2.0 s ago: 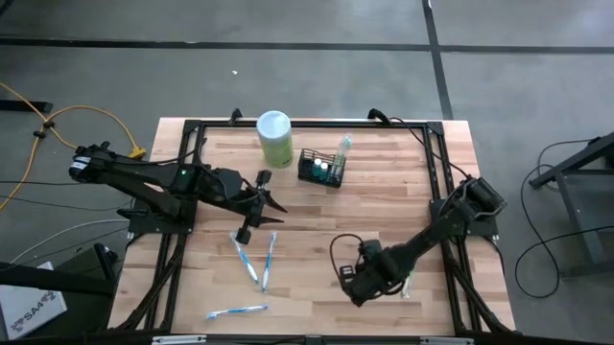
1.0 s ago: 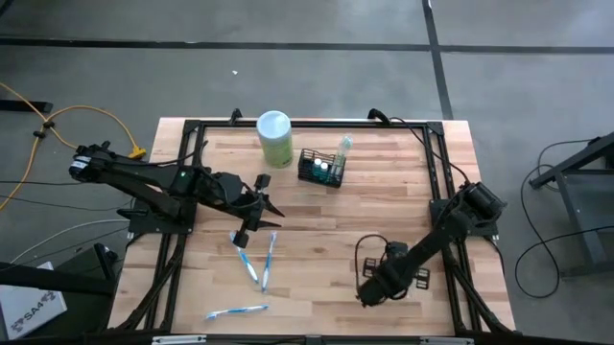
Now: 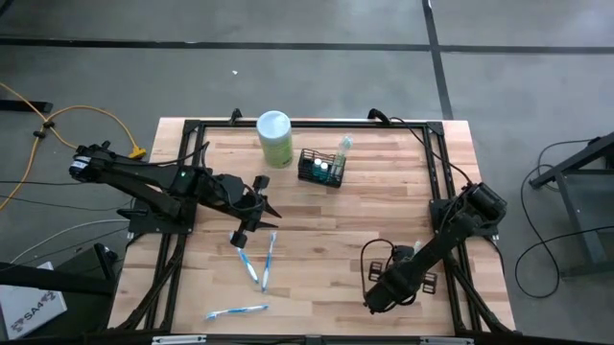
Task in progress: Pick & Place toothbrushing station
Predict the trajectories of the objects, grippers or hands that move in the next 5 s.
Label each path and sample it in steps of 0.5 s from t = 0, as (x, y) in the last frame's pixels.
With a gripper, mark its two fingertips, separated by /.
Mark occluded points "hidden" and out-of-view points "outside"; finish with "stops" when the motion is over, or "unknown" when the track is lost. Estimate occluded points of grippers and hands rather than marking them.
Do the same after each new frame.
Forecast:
robot's left gripper: (281, 217)/(278, 226) (281, 217)/(278, 226) (281, 217)/(279, 225) (282, 217)/(279, 225) (282, 217)/(279, 225) (281, 218)/(278, 226) (280, 218)/(277, 226) (281, 218)/(278, 226) (285, 217)/(282, 225) (290, 214)/(288, 223) (303, 218)/(301, 226)
robot's right gripper: (402, 275)/(406, 276) (405, 286)/(409, 286) (399, 286)/(402, 286) (402, 290)/(406, 290) (413, 266)/(417, 266) (415, 252)/(419, 252) (410, 254)/(414, 254) (413, 264)/(416, 262) (415, 265)/(415, 262) (417, 261)/(415, 254) (423, 266)/(418, 256)

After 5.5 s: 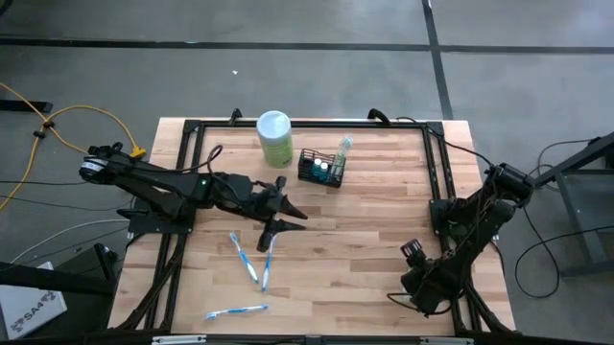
pale green toothbrush: hidden hidden (411, 269) (411, 269) (412, 269) (412, 269) (410, 267) (406, 265) (396, 265) (376, 257) (360, 244)
robot's right gripper: (418, 272)/(412, 263) (416, 275)/(410, 266) (415, 278)/(409, 269) (416, 280)/(408, 268) (418, 270)/(408, 260) (416, 266)/(407, 257) (414, 263)/(409, 259) (409, 259)/(409, 259) (399, 259)/(399, 259) (376, 248)/(376, 248) (362, 234)/(362, 234)

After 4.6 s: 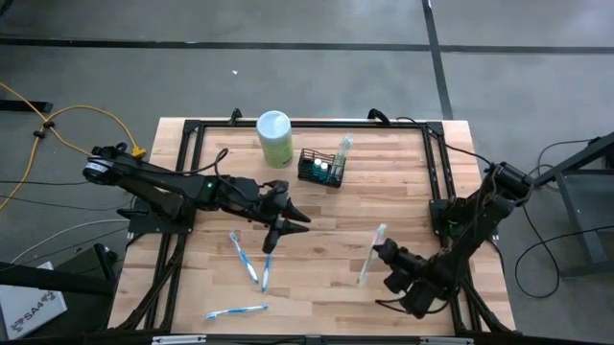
pale green toothbrush: (371, 255) (357, 241) (345, 241) (333, 241) (326, 240) (330, 240) (331, 243) (332, 245) (327, 243) (321, 241) (322, 241)
robot's left gripper: (311, 221)/(310, 229) (317, 228)/(316, 235) (328, 236)/(325, 242) (330, 240)/(325, 245) (329, 238)/(325, 243) (331, 228)/(327, 233) stops
robot's right gripper: (373, 245)/(373, 245) (358, 234)/(358, 234) (345, 238)/(345, 238) (331, 238)/(331, 238) (327, 235)/(327, 235) (333, 234)/(333, 234) (335, 239)/(335, 239) (334, 240)/(334, 240) (328, 239)/(328, 239) (323, 236)/(323, 236) (323, 236)/(323, 236)

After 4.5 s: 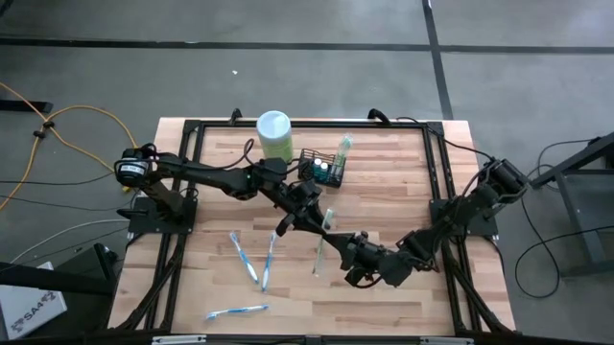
pale green toothbrush: (321, 241) (322, 241) (322, 242) (322, 243) (321, 243) (322, 243) (322, 243) (323, 242) (323, 242) (332, 213) (334, 183)
robot's left gripper: (329, 229)/(326, 234) (330, 228)/(327, 233) (329, 230)/(328, 231) (328, 230)/(328, 231) (328, 232)/(327, 232) (328, 232)/(328, 232) (328, 232)/(328, 232) (328, 232)/(328, 232) (328, 232)/(328, 232) (335, 207)/(334, 207) (336, 171)/(337, 172)
robot's right gripper: (323, 236)/(323, 236) (323, 236)/(323, 236) (324, 236)/(323, 236) (323, 236)/(323, 236) (322, 239)/(322, 239) (325, 242)/(325, 242) (324, 243)/(324, 243) (324, 242)/(323, 241) (334, 237)/(334, 234) (339, 247)/(340, 241) (341, 244)/(344, 237)

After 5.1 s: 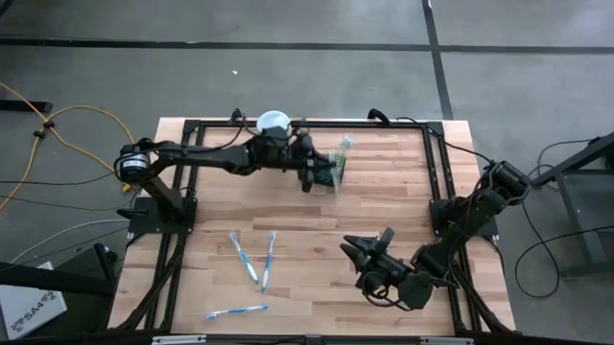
pale green toothbrush: (335, 177) (334, 158) (333, 144) (334, 150) (335, 156) (335, 160) stops
robot's left gripper: (335, 162)/(335, 163) (331, 132)/(331, 133) (334, 134)/(335, 135) (333, 138)/(334, 139) (336, 146)/(336, 147) (336, 151)/(337, 151) (336, 148)/(338, 152) (338, 151)/(341, 157) (337, 149)/(340, 155) (326, 159)/(328, 166) (313, 187)/(314, 195)

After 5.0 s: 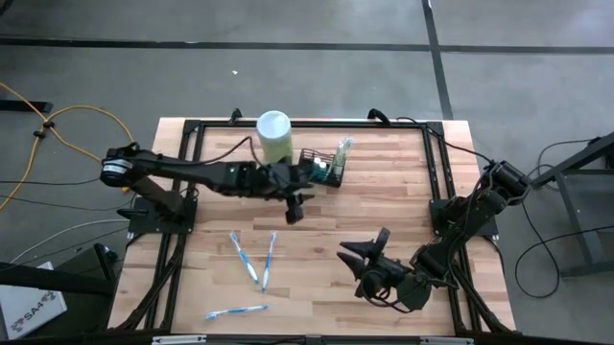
robot's left gripper: (313, 187)/(314, 195) (295, 212)/(297, 221) (269, 233)/(272, 241) (266, 238)/(270, 245) (270, 231)/(275, 235) (268, 244)/(273, 247) stops
robot's right gripper: (337, 253)/(340, 244) (336, 258)/(339, 249) (331, 264)/(333, 254) (327, 253)/(329, 243) (331, 256)/(332, 246) stops

